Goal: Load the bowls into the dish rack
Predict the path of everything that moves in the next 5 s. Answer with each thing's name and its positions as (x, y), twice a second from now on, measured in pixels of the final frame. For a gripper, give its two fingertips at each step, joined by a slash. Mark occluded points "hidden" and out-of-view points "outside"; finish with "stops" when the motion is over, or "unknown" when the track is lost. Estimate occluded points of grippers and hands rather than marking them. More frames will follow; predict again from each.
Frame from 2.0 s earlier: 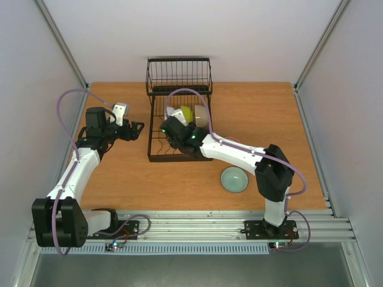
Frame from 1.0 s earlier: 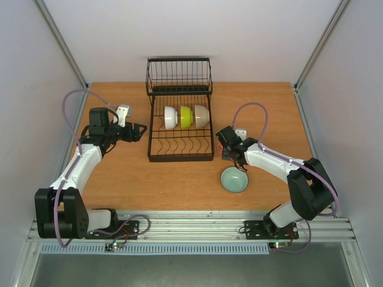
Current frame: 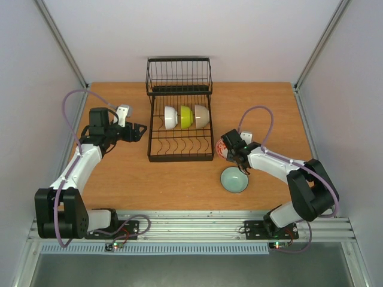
red and white patterned bowl: (227, 148) (226, 148) (213, 139) (180, 137) (169, 136) (162, 136) (157, 137) (159, 140) stops
left gripper: (147, 126)/(147, 129) (147, 127)/(147, 129) (149, 127)/(149, 130) (153, 132)/(153, 134) (152, 131)/(152, 134) (150, 131)/(150, 133) (148, 130)/(148, 132) (150, 132)/(150, 135) stops
right gripper: (227, 155)/(231, 158) (227, 153)/(230, 156) (219, 143)/(220, 147) (185, 139)/(187, 143) (174, 138)/(176, 142) (167, 138)/(170, 142) (162, 137)/(165, 142) (165, 132)/(169, 143) (169, 131)/(176, 141) (164, 134)/(165, 137) (163, 136)/(164, 139)

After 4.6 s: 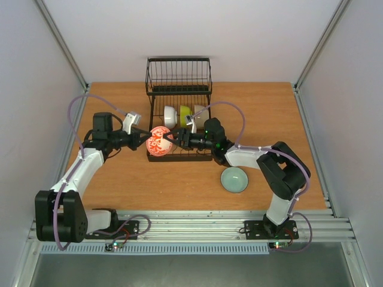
red and white patterned bowl: (160, 141) (160, 143) (160, 144) (158, 138) (156, 129) (163, 135) (168, 139) (173, 140) stops
white bowl: (171, 118) (171, 118) (171, 118) (171, 118) hidden hidden (164, 120) stops
left gripper: (152, 133)/(152, 136) (152, 132)/(151, 135) (152, 131)/(151, 134) (149, 129)/(148, 132) (143, 127)/(143, 129) stops
right gripper: (163, 135)/(164, 138) (164, 137)/(165, 139) (164, 138)/(165, 141) (159, 133)/(161, 136) (152, 126)/(155, 130) (155, 132)/(159, 136) (156, 136)/(161, 139) (169, 140)/(173, 144) (178, 138)/(180, 143) (178, 140)/(179, 145) (178, 141)/(179, 146)

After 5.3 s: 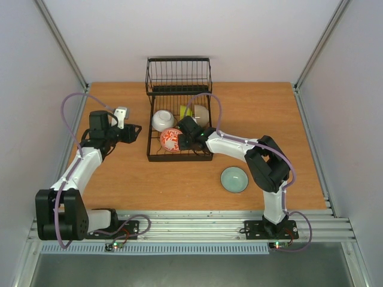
red and white patterned bowl: (172, 140) (172, 142) (171, 140) (165, 140) (159, 139) (160, 143) (162, 145) (163, 146) (162, 145) stops
left gripper: (141, 126)/(141, 129) (147, 125)/(147, 127) (156, 134)/(155, 137) (157, 135)/(157, 138) (154, 134)/(153, 137) (155, 137)/(155, 140) (159, 139)/(159, 142) (161, 141)/(161, 143) (160, 141)/(160, 143) (159, 139)/(159, 142) (159, 138)/(159, 140)
right gripper: (178, 142)/(179, 147) (180, 142)/(181, 146) (178, 141)/(180, 146) (174, 141)/(176, 146) (168, 141)/(170, 145) (169, 132)/(173, 145) (172, 133)/(176, 142) (172, 134)/(175, 141) (167, 139)/(168, 142) (163, 145)/(163, 147) (164, 148)/(164, 151)

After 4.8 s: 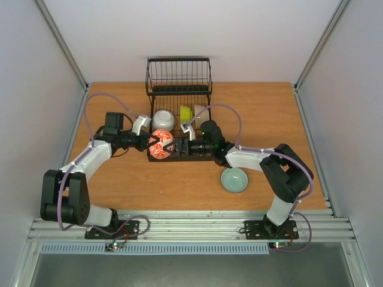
red and white patterned bowl: (161, 144) (159, 142) (159, 144) (160, 147) (159, 146) (157, 145) (169, 140) (179, 133) hidden hidden hidden
right gripper: (163, 147)/(163, 149) (165, 150)/(166, 153) (166, 149)/(166, 152) (164, 145)/(165, 147) (162, 144)/(163, 146) (162, 143)/(162, 146) (171, 139)/(171, 142) (174, 135)/(175, 138) (179, 143)/(183, 146) (183, 149)/(188, 151) (183, 151)/(190, 152)

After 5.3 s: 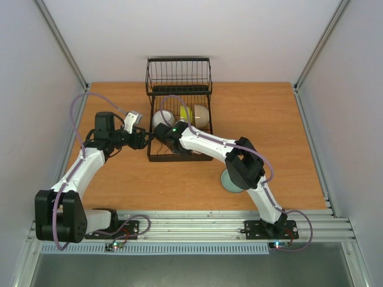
red and white patterned bowl: (191, 142) (192, 142) (192, 142) (187, 141) (183, 141) stops
pale teal bowl: (234, 179) (234, 179) (234, 179) (234, 179) (234, 179) (234, 179) (234, 179) (233, 180) (225, 170) (206, 149) (185, 139)
right gripper: (181, 151)/(188, 152) (183, 151)/(189, 153) (183, 151)/(190, 153) (180, 154)/(193, 154) (198, 160)/(207, 162) (227, 174)/(233, 177) (237, 186)/(241, 189) (236, 187)/(239, 190) (230, 176)/(233, 179) (212, 153)/(213, 158) (189, 142)/(191, 147)

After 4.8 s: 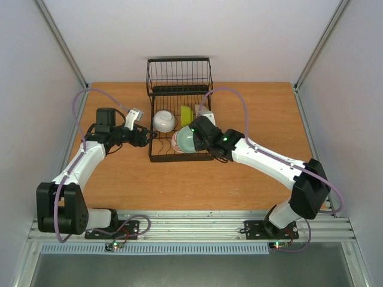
pale teal bowl: (189, 139) (178, 138) (169, 136) (163, 137) (163, 142) (162, 142) (163, 144) stops
right gripper: (194, 143)/(196, 148) (183, 140)/(185, 145) (176, 138)/(178, 143) (170, 141)/(172, 146) (169, 137)/(173, 147) (167, 143)/(174, 152) (162, 150)/(168, 157) (163, 150)/(168, 156) (163, 149)/(167, 154) (162, 149)/(164, 152) (163, 149)/(164, 152)

